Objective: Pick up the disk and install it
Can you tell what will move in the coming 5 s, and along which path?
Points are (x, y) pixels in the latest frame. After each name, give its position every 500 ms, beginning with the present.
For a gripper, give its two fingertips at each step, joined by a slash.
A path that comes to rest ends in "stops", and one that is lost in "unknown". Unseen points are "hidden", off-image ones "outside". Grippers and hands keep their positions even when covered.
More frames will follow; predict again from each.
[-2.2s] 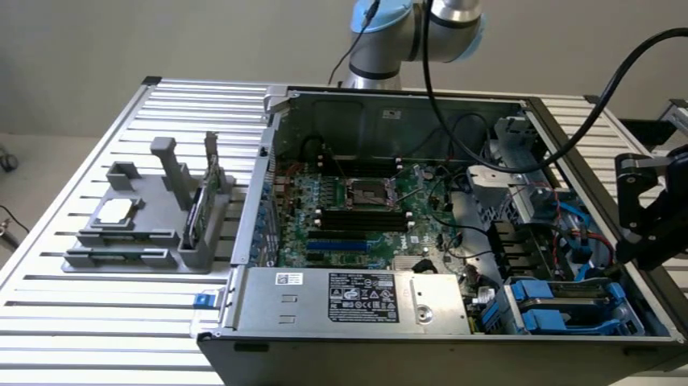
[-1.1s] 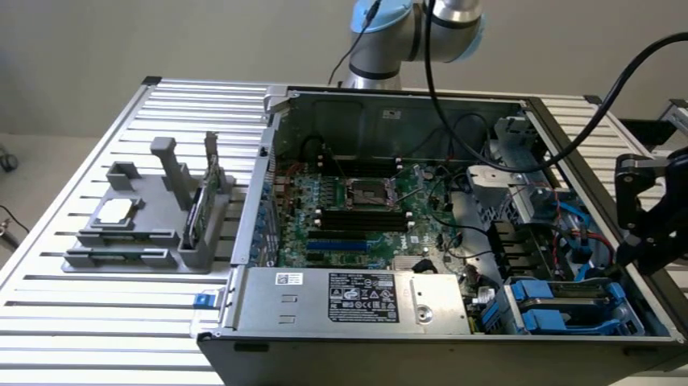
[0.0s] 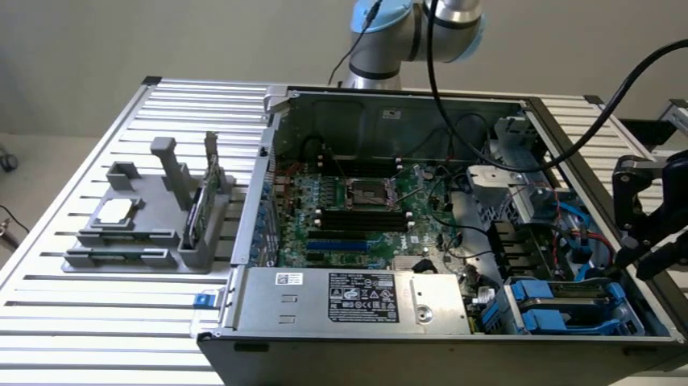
gripper: (634, 273)/(617, 264) (633, 276)/(615, 266) (630, 279)/(613, 268) (627, 282)/(611, 270) (625, 284)/(610, 272) (623, 285)/(608, 272) (620, 285)/(606, 272) (617, 284)/(603, 271) (612, 281)/(599, 268) (607, 276)/(594, 263) (604, 274)/(592, 262)

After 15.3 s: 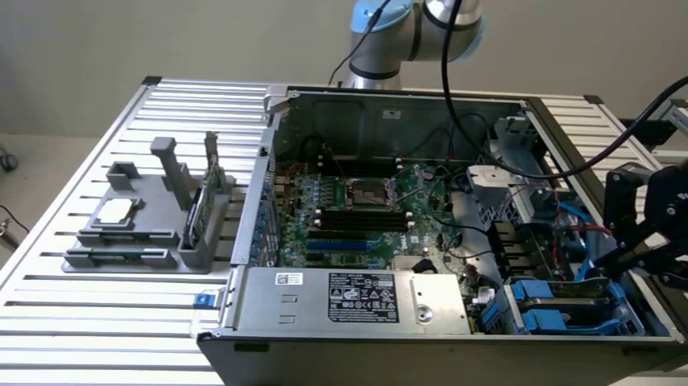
gripper: (606, 271)/(601, 266) (599, 273)/(594, 268) (589, 274)/(584, 269) (584, 277)/(580, 271) (584, 278)/(579, 273) (583, 279)/(578, 273) (582, 277)/(577, 272) (580, 275)/(575, 270) stops

